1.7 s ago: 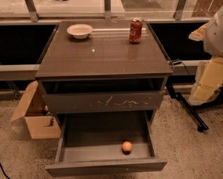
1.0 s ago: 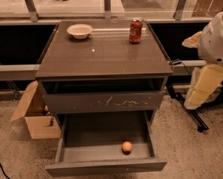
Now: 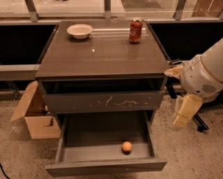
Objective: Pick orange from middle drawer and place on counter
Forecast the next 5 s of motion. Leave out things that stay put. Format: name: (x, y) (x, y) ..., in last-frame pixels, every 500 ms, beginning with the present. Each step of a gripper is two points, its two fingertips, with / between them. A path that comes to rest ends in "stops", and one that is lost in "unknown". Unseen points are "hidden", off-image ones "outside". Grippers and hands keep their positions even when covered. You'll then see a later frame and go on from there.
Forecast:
robot gripper: (164, 73)/(174, 129) (154, 83)/(164, 136) (144, 94)/(154, 144) (137, 102)/(147, 149) (136, 105)/(145, 151) (134, 110)/(143, 153) (131, 115)/(139, 153) (130, 116)/(139, 153) (129, 116)/(136, 153) (127, 117)/(133, 152) (126, 119)/(132, 153)

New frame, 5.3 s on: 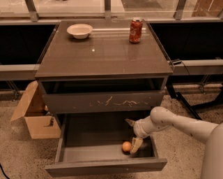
orange: (127, 147) (127, 147) (127, 147) (125, 144) (125, 141) (126, 138) (128, 134) (128, 131) (130, 122) (131, 114) (131, 111)
robot gripper: (125, 120)/(131, 153) (124, 122)/(130, 155) (122, 123)/(128, 157) (120, 131)/(124, 152) (120, 134)/(123, 148) (121, 132)/(124, 146) (123, 128)/(126, 142) (123, 125)/(126, 139) (125, 116)/(128, 130) (125, 108)/(128, 123) (125, 105)/(129, 120)

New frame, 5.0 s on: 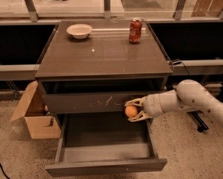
orange: (131, 111) (134, 100) (139, 84) (137, 82) (133, 66) (131, 53) (129, 53) (125, 48) (120, 44) (117, 43) (115, 43)
robot gripper: (125, 105)/(129, 120) (128, 93)/(131, 109) (132, 77)/(135, 94) (130, 74)/(133, 91) (127, 59)/(129, 76) (125, 46)/(126, 63) (124, 46)/(124, 63) (119, 41)/(119, 56) (116, 37)/(115, 52) (114, 37)/(112, 50) (113, 37)/(110, 49)

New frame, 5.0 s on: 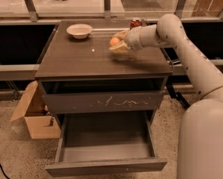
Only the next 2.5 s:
orange: (115, 43) (113, 42) (110, 42) (105, 42) (105, 47) (105, 51)
robot gripper: (113, 37)/(110, 49) (111, 36)/(108, 48) (108, 36)/(104, 48) (103, 36)/(100, 48) (106, 34)/(98, 55) (110, 31)/(98, 63)

